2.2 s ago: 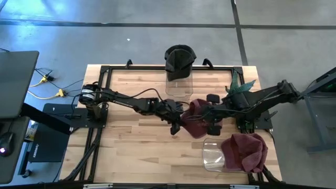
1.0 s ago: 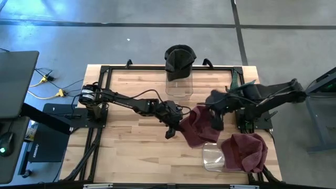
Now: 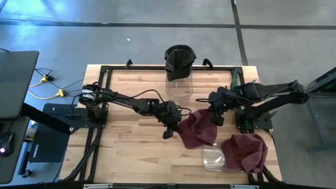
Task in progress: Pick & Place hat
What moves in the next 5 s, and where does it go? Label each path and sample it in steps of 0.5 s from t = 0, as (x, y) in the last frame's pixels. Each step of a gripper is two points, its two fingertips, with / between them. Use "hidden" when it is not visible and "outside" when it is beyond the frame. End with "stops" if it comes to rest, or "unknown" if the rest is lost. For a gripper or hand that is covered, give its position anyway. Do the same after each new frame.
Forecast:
robot's right gripper: (208, 109)/(209, 108) (199, 117)/(197, 109) (195, 119)/(194, 118) (192, 117)/(192, 110) (206, 120)/(208, 111) (209, 128)/(209, 128) (216, 131)/(216, 131) (214, 127)/(214, 127) (195, 132)/(195, 132) (194, 129)/(194, 129) (190, 135)/(190, 135)

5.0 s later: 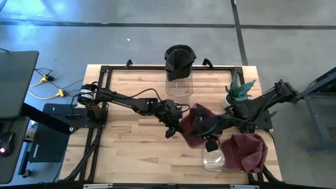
maroon fabric hat: (200, 125) (199, 128) (199, 131) (200, 138) (200, 144) (201, 147) (201, 145) (201, 144) (201, 142) stops
robot's left gripper: (184, 132)/(184, 132) (184, 133)/(184, 133) (183, 135)/(183, 135) (184, 142)/(184, 142) (185, 147)/(185, 147) (186, 144)/(186, 144) stops
robot's right gripper: (190, 135)/(190, 135) (212, 127)/(212, 126) (210, 127)/(210, 127) (216, 142)/(216, 142) (222, 149)/(220, 144) (214, 142)/(215, 133) (214, 144)/(214, 137) (207, 145)/(207, 139) (215, 129)/(216, 126) (214, 126)/(214, 125) (210, 131)/(212, 124)

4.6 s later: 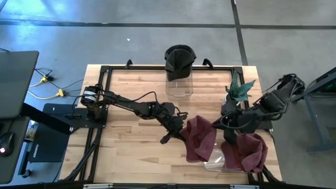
maroon fabric hat: (200, 139) (201, 140) (201, 140) (220, 145) (232, 152) (234, 157) (236, 155) (236, 153) (237, 152) (224, 152) (224, 154)
robot's left gripper: (186, 142)/(186, 142) (186, 142)/(186, 142) (187, 141)/(187, 141) (186, 131)/(184, 137) (179, 121)/(178, 128) (178, 120)/(178, 128) (178, 120)/(178, 128) (178, 121)/(178, 128) (179, 121)/(178, 128) (178, 121)/(178, 128) (173, 119)/(173, 127)
robot's right gripper: (212, 126)/(212, 125) (209, 133)/(211, 125) (207, 130)/(207, 129) (214, 134)/(214, 134) (230, 138)/(230, 138) (228, 148)/(228, 148) (242, 147)/(244, 146) (247, 147)/(252, 143) (240, 143)/(243, 140) (239, 148)/(240, 147) (202, 149)/(202, 149)

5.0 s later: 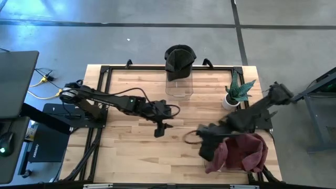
maroon fabric hat: (224, 154) (232, 155) (238, 155) (239, 154) (240, 154) (240, 153) stops
robot's left gripper: (173, 119)/(173, 127) (171, 118)/(171, 126) (171, 118)/(172, 126) (172, 118)/(172, 126) (172, 118)/(172, 126) (172, 118)/(172, 126) (172, 117)/(173, 124) (165, 112)/(165, 118) (151, 91)/(151, 92) (143, 93)/(143, 93) (135, 103)/(135, 103)
robot's right gripper: (202, 149)/(202, 149) (230, 152)/(230, 152) (254, 153)/(254, 153) (256, 146)/(256, 146) (250, 147)/(250, 147) (235, 149)/(235, 149) (220, 143)/(220, 143) (189, 134)/(189, 134) (203, 109)/(203, 109) (208, 112)/(208, 112) (210, 114)/(210, 114)

